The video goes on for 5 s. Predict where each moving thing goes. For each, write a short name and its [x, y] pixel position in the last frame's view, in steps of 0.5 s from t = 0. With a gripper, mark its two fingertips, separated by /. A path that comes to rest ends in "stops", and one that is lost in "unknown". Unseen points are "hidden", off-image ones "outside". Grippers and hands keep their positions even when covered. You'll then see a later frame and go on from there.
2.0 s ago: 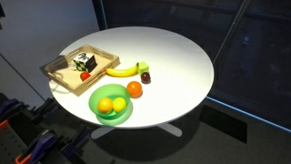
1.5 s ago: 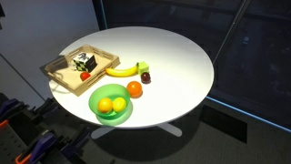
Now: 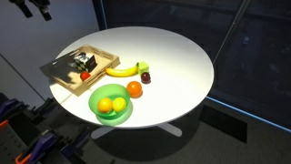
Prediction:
gripper: [48, 21]/[30, 18] [64, 26]/[48, 23] [73, 37]/[58, 33] [74, 43]/[58, 39] [78, 50]/[62, 47] [78, 52]/[62, 49] [78, 54]/[62, 50] [82, 59]/[66, 56] [86, 64]/[70, 62] [90, 65]/[74, 65] [92, 69]/[76, 68]

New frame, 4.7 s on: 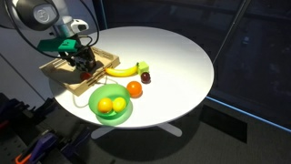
small red fruit: [85, 77] [85, 77] [85, 77] [85, 77] [85, 77] [85, 76] [85, 75] [86, 71] [88, 68] [90, 66] [93, 65]
gripper: [91, 67]/[75, 66] [93, 70]/[77, 69] [94, 71]/[78, 71] [94, 74]/[78, 74] [93, 76]/[81, 76] [92, 77]/[82, 77] [92, 77]/[83, 77] [93, 72]/[84, 71] [93, 67]/[84, 66] [97, 66]/[88, 65] [101, 66]/[94, 63]

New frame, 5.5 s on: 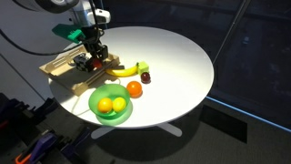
small red fruit: [96, 64] [102, 67] [106, 72] [109, 73] [110, 74] [109, 76] stops
gripper: [104, 65]/[97, 62] [109, 69]/[102, 65] [112, 74]/[106, 70] [116, 75]/[109, 71] [116, 77]/[109, 72] [116, 78]/[108, 73] [118, 78]/[106, 70] [118, 76]/[107, 68] [119, 76]/[109, 67] [116, 80]/[107, 70] [120, 82]/[109, 71]

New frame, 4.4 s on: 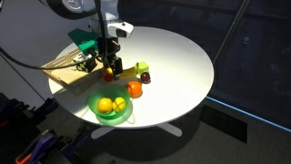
dark orange round fruit: [134, 89] [134, 89] [134, 89] [134, 89] [134, 89] [134, 89] [134, 89] [135, 90] [135, 90] [136, 88] [136, 81]
gripper: [116, 80]/[107, 69] [119, 82]/[108, 71] [128, 85]/[117, 74] [134, 87]/[123, 75] [139, 90]/[127, 78] [141, 92]/[129, 80] [140, 93]/[128, 82] [141, 94]/[129, 83] [140, 93]/[131, 84] [140, 91]/[131, 83] [142, 83]/[132, 75]

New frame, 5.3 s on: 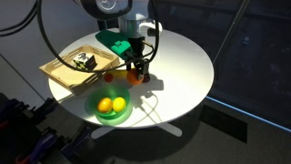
dark orange round fruit: [135, 77] [123, 75] [112, 75] [105, 78] [102, 84] [103, 89] [104, 95] [102, 100] [104, 104] [106, 106] [109, 108]
gripper: [139, 79]/[130, 71] [128, 77]/[119, 69] [115, 77]/[105, 68] [108, 82]/[99, 73] [104, 89]/[95, 78] [106, 96]/[97, 84] [106, 99]/[98, 87] [104, 104]/[96, 91] [104, 106]/[97, 93] [105, 107]/[95, 90] [107, 103]/[97, 87]

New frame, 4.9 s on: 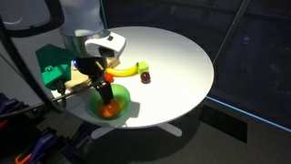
gripper: [107, 104]/[97, 88] [108, 90]/[98, 76] [111, 79]/[101, 67] [121, 75]/[112, 64] [125, 75]/[118, 63] [125, 75]/[119, 63] [126, 75]/[119, 63] [133, 74]/[125, 62] [139, 72]/[132, 61] [143, 69]/[135, 58] [145, 66]/[137, 56]

